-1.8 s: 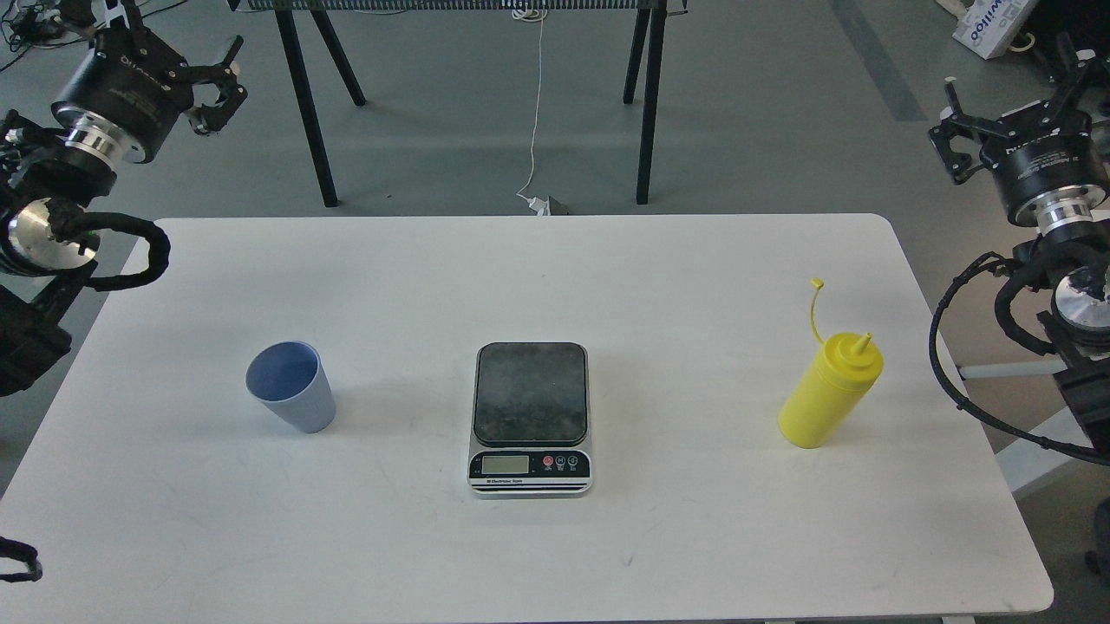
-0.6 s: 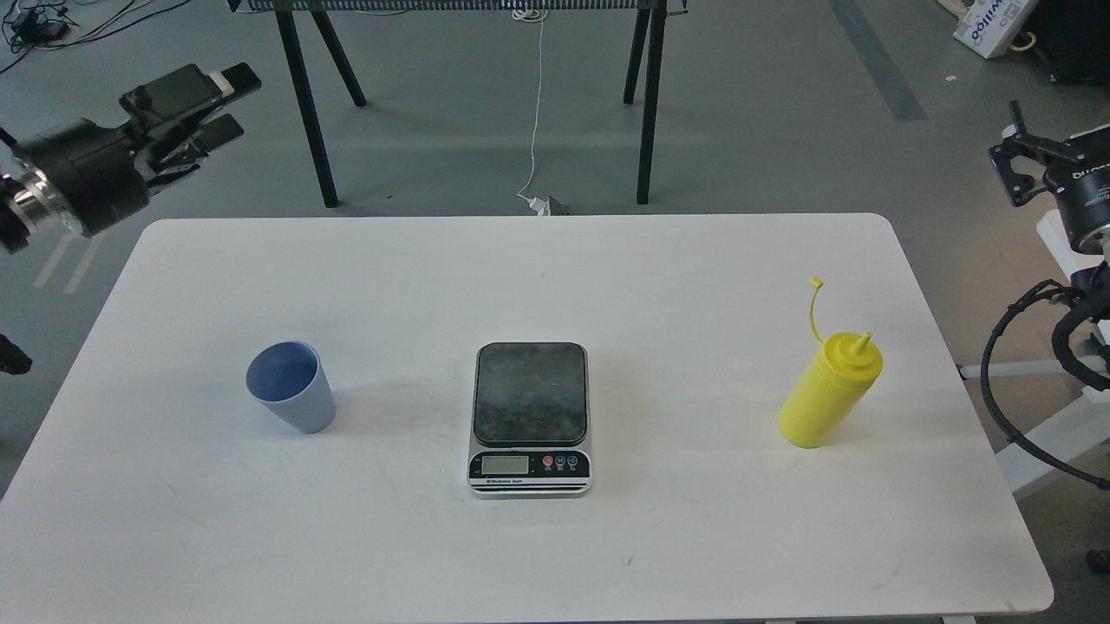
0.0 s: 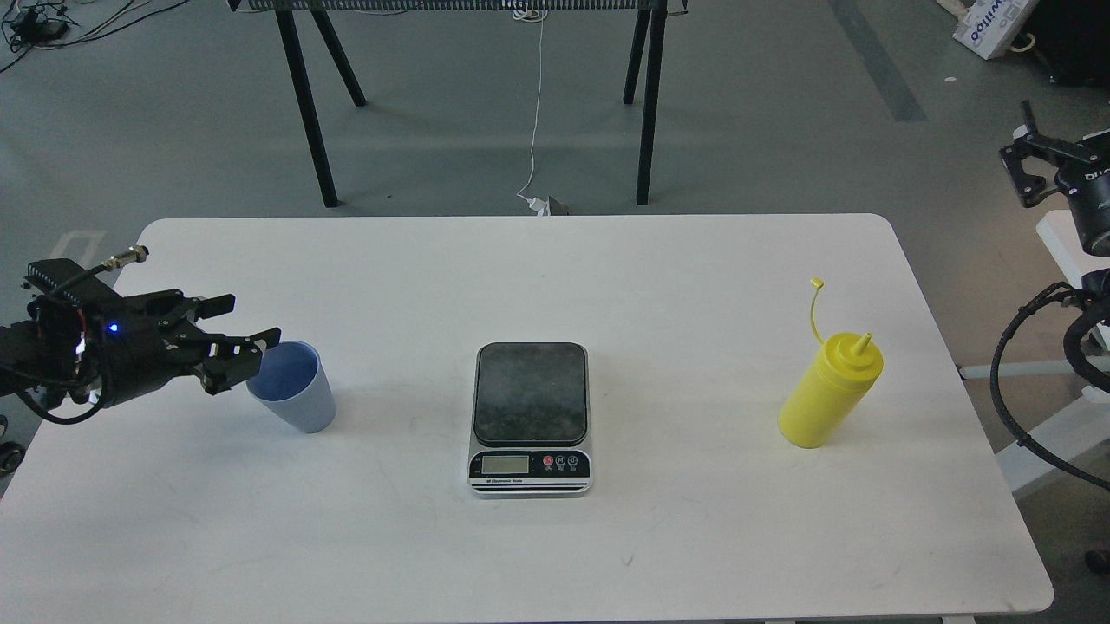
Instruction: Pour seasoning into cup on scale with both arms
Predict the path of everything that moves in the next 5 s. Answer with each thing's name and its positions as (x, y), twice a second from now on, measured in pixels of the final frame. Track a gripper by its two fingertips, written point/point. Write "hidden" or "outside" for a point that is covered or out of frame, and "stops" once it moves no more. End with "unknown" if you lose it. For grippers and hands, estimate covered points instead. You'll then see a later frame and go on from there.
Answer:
blue plastic cup: (291, 387) (354, 351) (417, 316) (505, 313) (513, 346) stops
robot's left gripper: (278, 335)/(241, 305) (275, 361)/(271, 358) (298, 306)/(296, 305) (501, 290)/(499, 287) (515, 340)/(509, 331) (525, 355)/(496, 311) (570, 186)/(521, 180) outside/(458, 36) outside/(305, 45) outside/(274, 62) (177, 0)/(267, 65)
robot's right gripper: outside/(1039, 98) outside/(1045, 97) outside/(1047, 96) outside/(1066, 92) outside/(1088, 81) outside/(1086, 78) outside/(1046, 134) (1037, 325)/(941, 347) (912, 415)/(837, 431) (880, 402)/(808, 418) (860, 374)/(790, 387)

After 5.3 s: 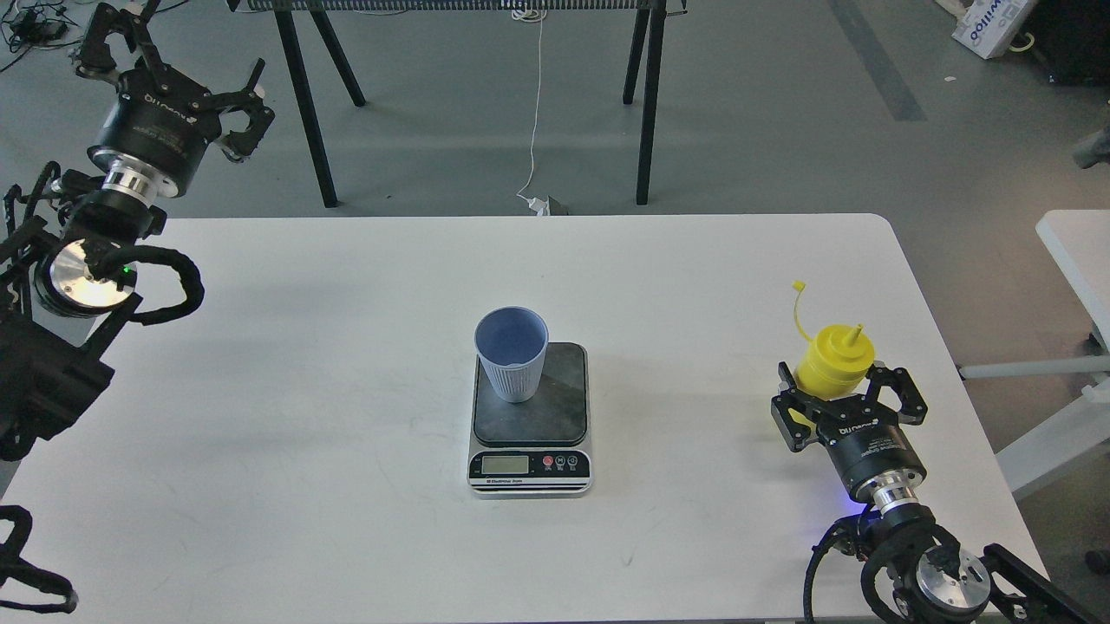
yellow squeeze bottle: (826, 380) (824, 333) (827, 278) (726, 155) (562, 158) (533, 181) (535, 198) (534, 206) (550, 191) (673, 231) (777, 279)
robot's left gripper: outside/(259, 61) outside/(247, 50) outside/(233, 46) outside/(215, 34) outside/(218, 18) outside/(217, 0) outside outside outside outside outside
robot's right gripper: (859, 350)/(789, 365) (838, 328)/(803, 336) (836, 232)/(806, 247) (686, 131)/(682, 161) (514, 181)/(536, 190) (498, 210)/(523, 205) (503, 225)/(527, 219) (505, 237)/(528, 231) (493, 158)/(515, 168) (701, 154)/(692, 186) (771, 207)/(739, 236)

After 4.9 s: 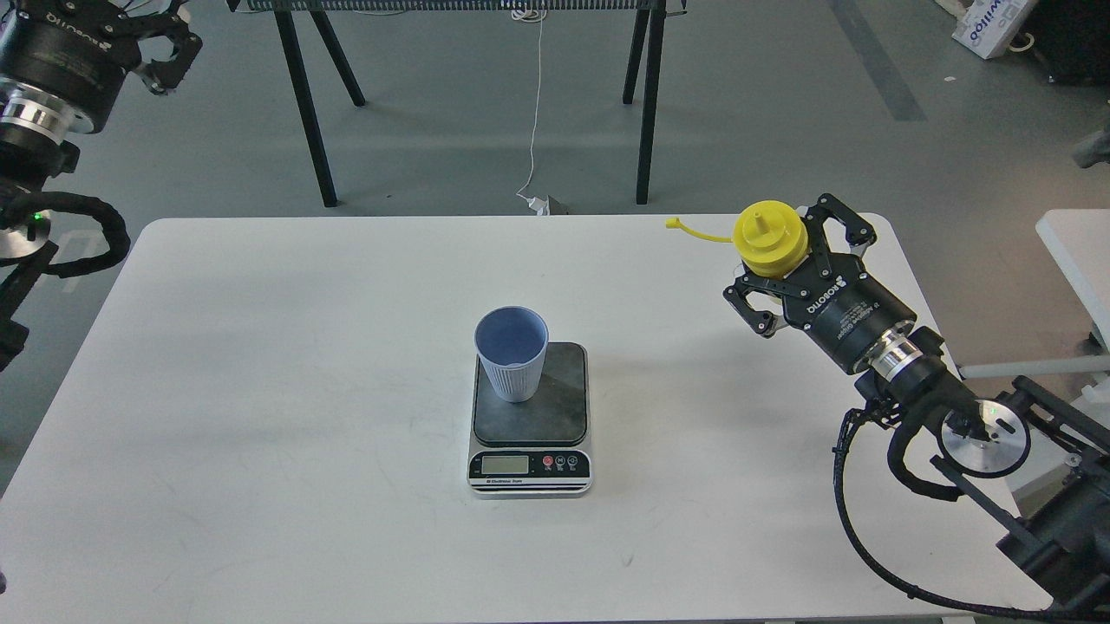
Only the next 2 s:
yellow squeeze bottle: (774, 263) (791, 348) (799, 383) (808, 401) (813, 413)
robot's right gripper: (763, 203)/(735, 231) (797, 291)/(759, 306) (815, 349)/(765, 368) (847, 385)/(777, 411) (948, 417)/(871, 449)

